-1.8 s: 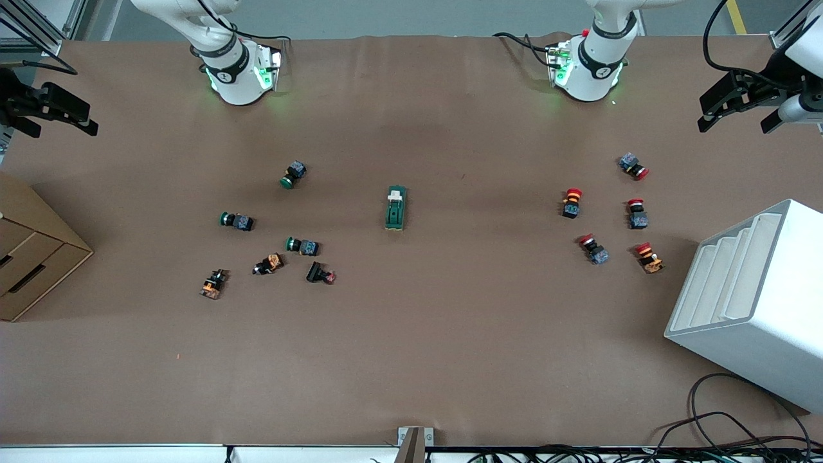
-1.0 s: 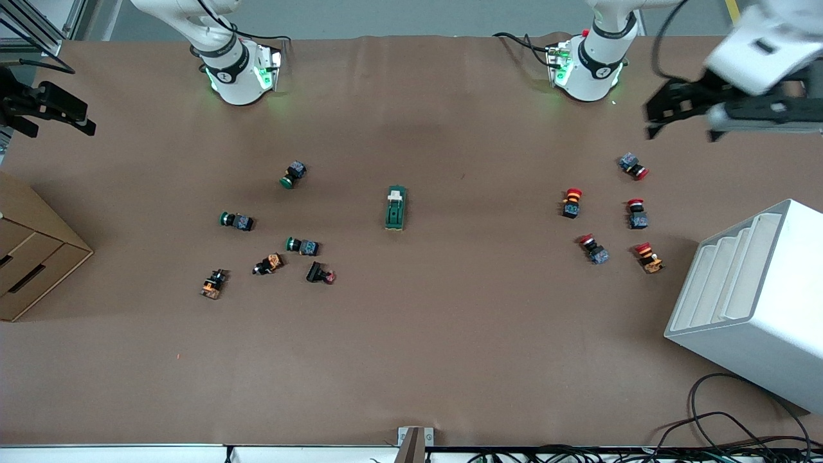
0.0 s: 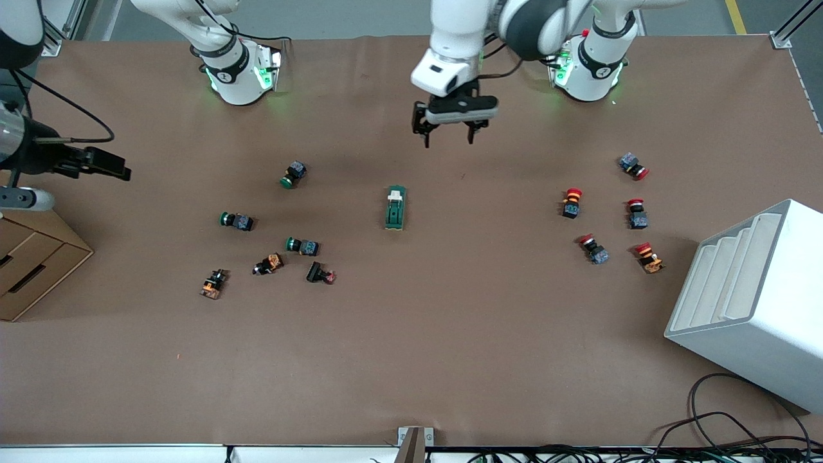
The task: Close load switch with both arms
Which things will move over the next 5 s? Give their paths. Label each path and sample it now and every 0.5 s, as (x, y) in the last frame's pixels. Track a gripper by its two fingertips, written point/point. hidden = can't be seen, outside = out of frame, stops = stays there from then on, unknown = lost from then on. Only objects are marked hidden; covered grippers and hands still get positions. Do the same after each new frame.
robot's left gripper: (427, 146)/(467, 142) (398, 151)/(433, 147) (385, 148)/(417, 145) (386, 152)/(417, 149) (385, 155)/(416, 153) (385, 165)/(415, 165) (384, 174)/(414, 175) stops
robot's right gripper: (80, 173)/(128, 175) (175, 207)/(218, 216) (245, 205)/(287, 215) (278, 198)/(318, 212) (316, 194)/(353, 212) (336, 196)/(371, 212) (353, 206)/(387, 221) (375, 203)/(407, 219) (377, 209)/(407, 224) (378, 210)/(408, 224) (387, 204)/(417, 216)

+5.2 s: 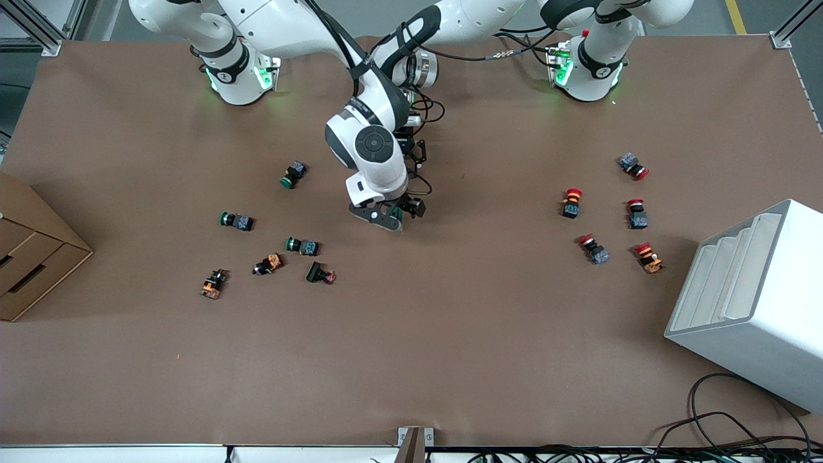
robot's right gripper: (383, 202)/(413, 214) (388, 192)/(417, 200) (392, 192)/(421, 201) (394, 192)/(422, 202) (393, 197)/(422, 208) (400, 206)/(429, 217) (398, 208)/(427, 219) (394, 208)/(423, 218) stops

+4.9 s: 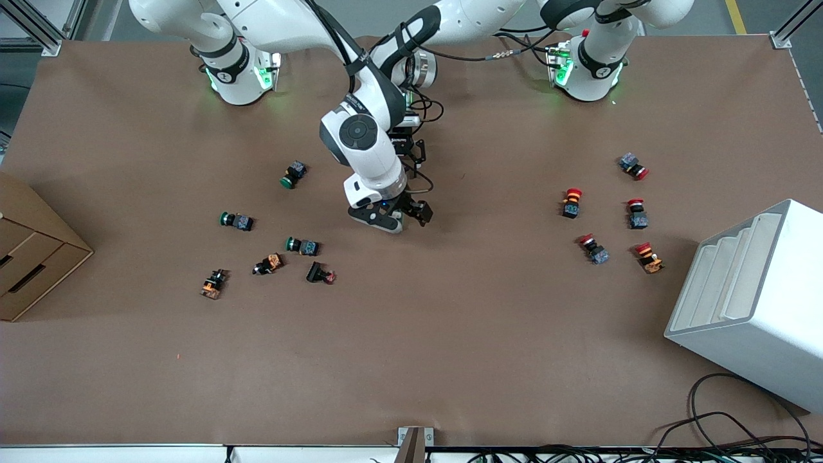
robot's left gripper: (384, 178)/(414, 178) (384, 180)/(415, 180) (384, 180)/(415, 179) (384, 179)/(414, 177) (381, 176)/(412, 174) (379, 171)/(409, 168) (372, 159)/(404, 152) (378, 158)/(412, 146) (440, 191)/(481, 172) (538, 215)/(581, 188) (650, 197)/(704, 176)
robot's right gripper: (393, 213)/(423, 223) (390, 221)/(421, 230) (387, 226)/(417, 236) (388, 228)/(418, 238) (384, 240)/(414, 250) (367, 252)/(399, 261) (330, 243)/(366, 247) (260, 225)/(301, 225) (175, 205)/(219, 203) (99, 183)/(144, 185) (84, 171)/(130, 173)

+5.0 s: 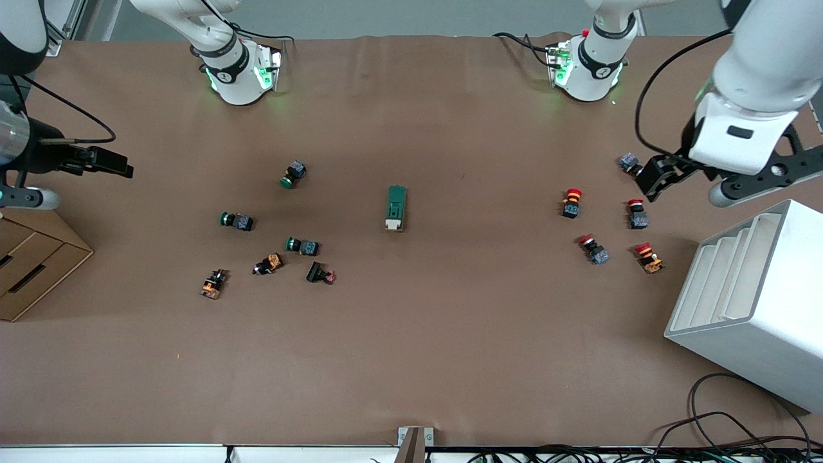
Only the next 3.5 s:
robot's left gripper: (651, 196)/(706, 176) (697, 166)/(758, 157) (719, 139)/(783, 136) (726, 125)/(788, 128) (711, 123)/(773, 127) (698, 125)/(756, 131) (700, 128)/(757, 131) (701, 131)/(758, 133)
robot's right gripper: (84, 170)/(130, 173) (59, 168)/(109, 171) (55, 159)/(106, 162) (50, 157)/(100, 161) (43, 149)/(94, 154) (36, 122)/(87, 127) (37, 119)/(90, 122) (30, 122)/(84, 124)

